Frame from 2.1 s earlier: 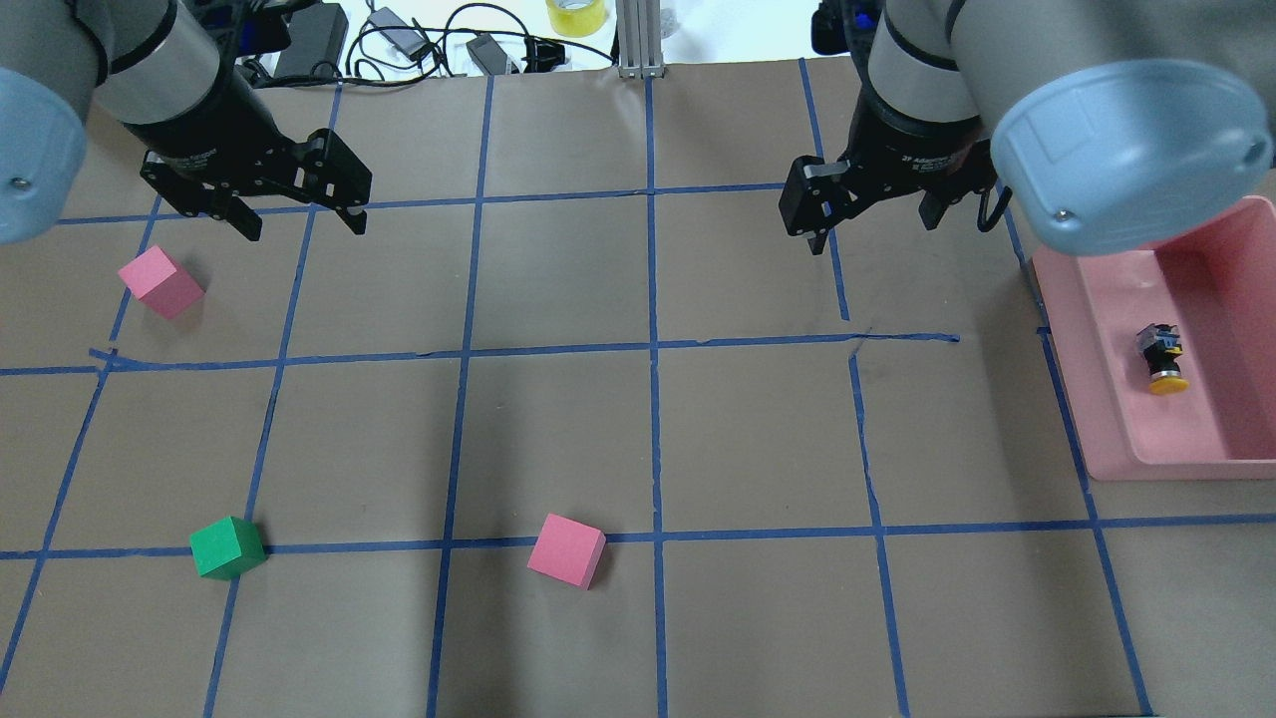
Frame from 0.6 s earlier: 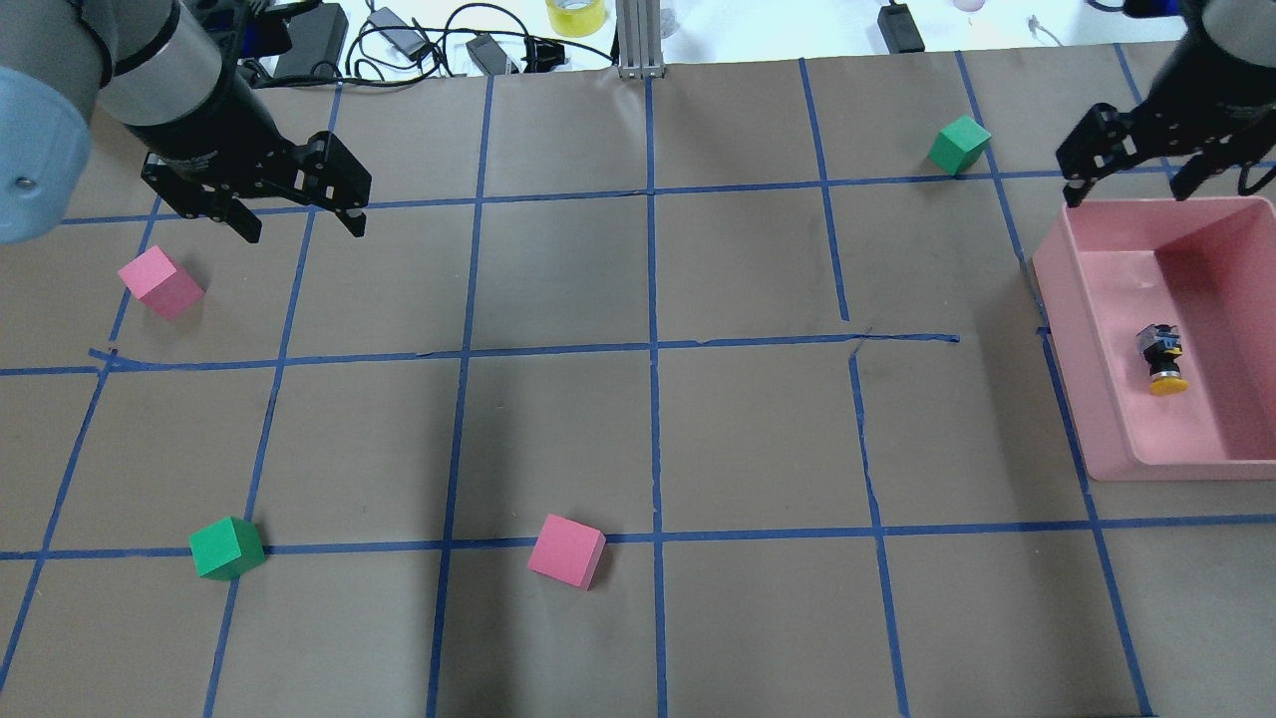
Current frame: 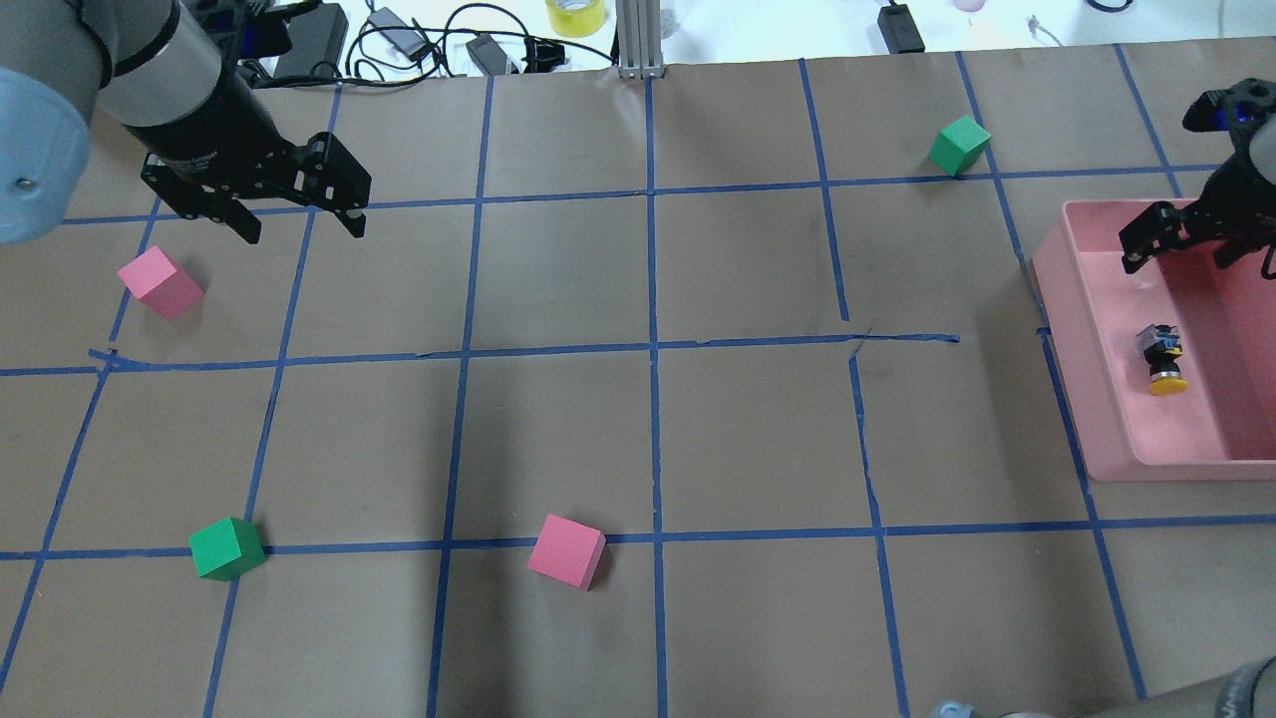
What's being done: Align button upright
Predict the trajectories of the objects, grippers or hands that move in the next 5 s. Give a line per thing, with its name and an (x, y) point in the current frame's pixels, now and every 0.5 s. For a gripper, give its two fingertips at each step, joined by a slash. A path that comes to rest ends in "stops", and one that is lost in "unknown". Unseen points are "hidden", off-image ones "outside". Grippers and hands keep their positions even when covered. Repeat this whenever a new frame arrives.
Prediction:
black push button with yellow cap: (1162, 359) (1162, 359) (1162, 359) (1162, 359) (1162, 359) (1157, 361) (1178, 322) (1189, 274) (996, 277) (802, 280) (649, 310)
robot's right gripper: (1130, 262)/(1216, 259) (1125, 312)/(1203, 309) (1119, 332)/(1196, 329) (1117, 343)/(1194, 339) (1112, 350)/(1186, 347) (1124, 359)/(1167, 357) (1157, 330)/(1185, 326) (1177, 259)/(1205, 255) (1044, 217)/(1074, 213) (805, 245)/(835, 244) (624, 303)/(652, 304)

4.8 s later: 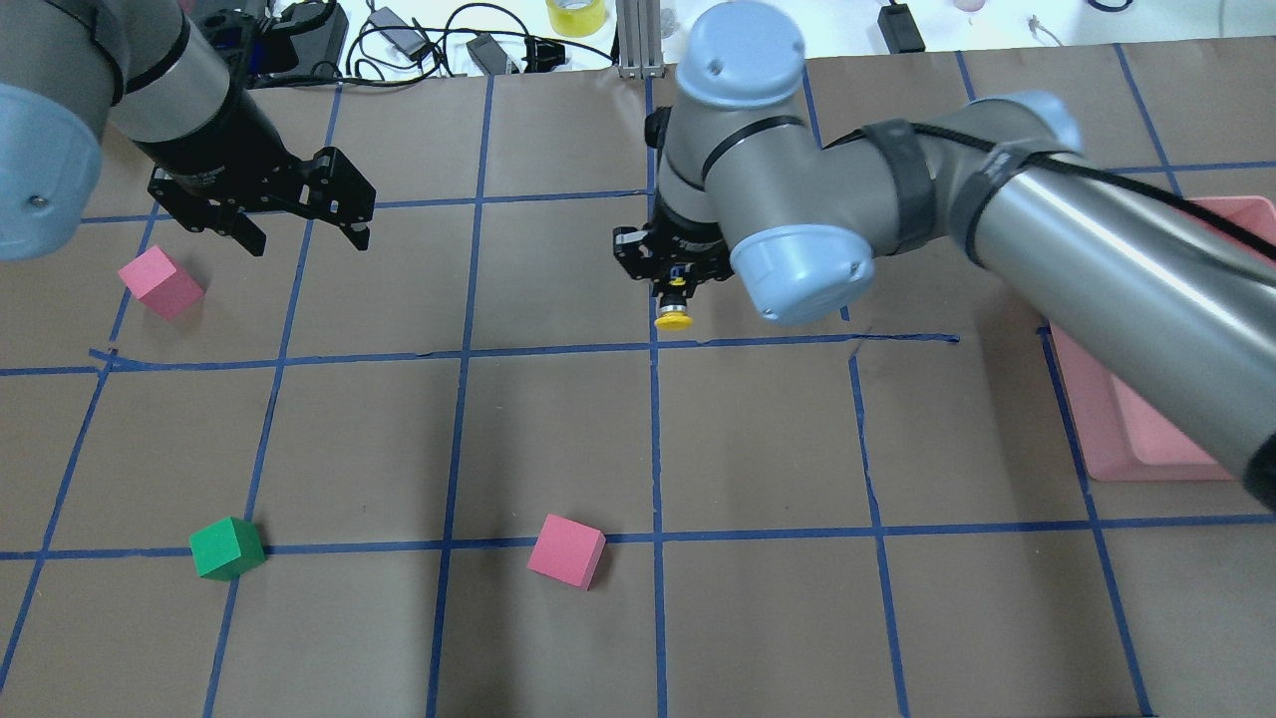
black push button with yellow cap: (674, 299) (611, 335) (624, 366) (630, 376) stops
robot's left gripper: (266, 249)/(362, 242) (266, 250)/(362, 244) (267, 250)/(363, 243) (265, 244)/(362, 238) (265, 245)/(362, 239) (263, 240)/(360, 233) (262, 237)/(357, 230) (289, 243)/(382, 237) (436, 272)/(523, 269) (537, 340)/(617, 334) (569, 377)/(643, 369)
robot's right gripper: (660, 286)/(689, 287) (592, 324)/(618, 324) (612, 360)/(637, 357) (620, 377)/(644, 373) (612, 384)/(654, 378) (647, 334)/(725, 321) (792, 286)/(888, 263) (849, 205)/(953, 185) (848, 207)/(951, 187) (852, 216)/(953, 195) (853, 218)/(954, 196)

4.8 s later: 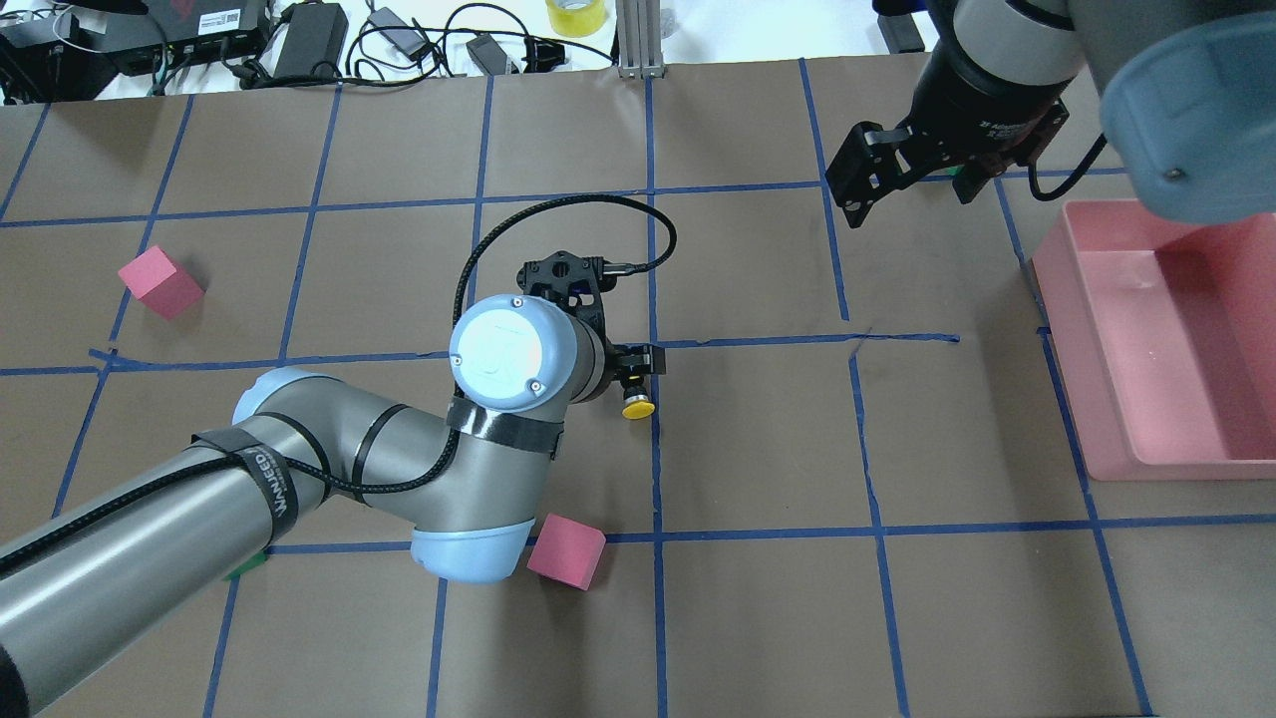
black push button with yellow cap: (634, 385) (634, 385) (635, 385) (643, 385) (654, 359) (651, 350) (656, 369) (661, 392) (656, 404) (644, 407) (644, 407)
robot's left gripper: (564, 368)/(640, 363) (578, 391)/(649, 379) (595, 394)/(662, 383) (629, 398)/(653, 393) (651, 374)/(673, 359) (653, 358)/(665, 334) (671, 385)/(677, 359) (671, 407)/(678, 381) (670, 419)/(676, 394) (650, 439)/(663, 394) (612, 410)/(633, 343)

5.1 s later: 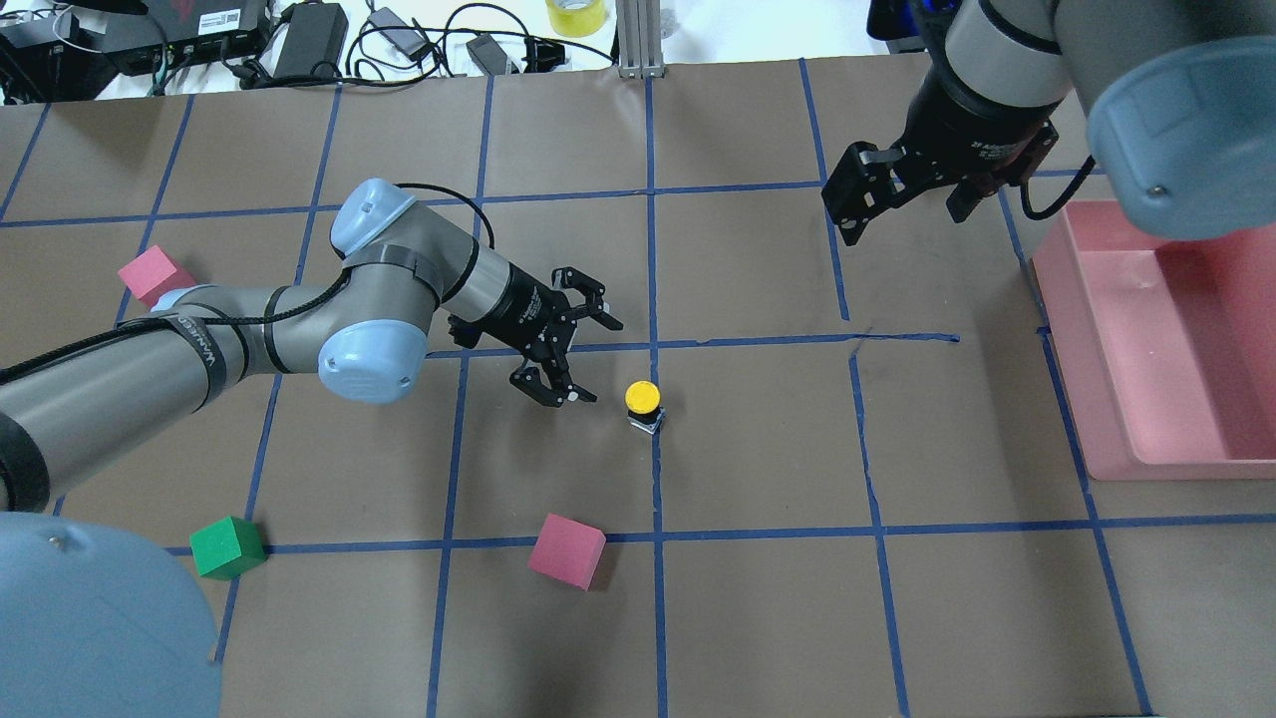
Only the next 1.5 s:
robot's left gripper: (596, 397)/(618, 331) (498, 306)/(547, 248) (397, 227)/(477, 200) (351, 205)/(442, 197)

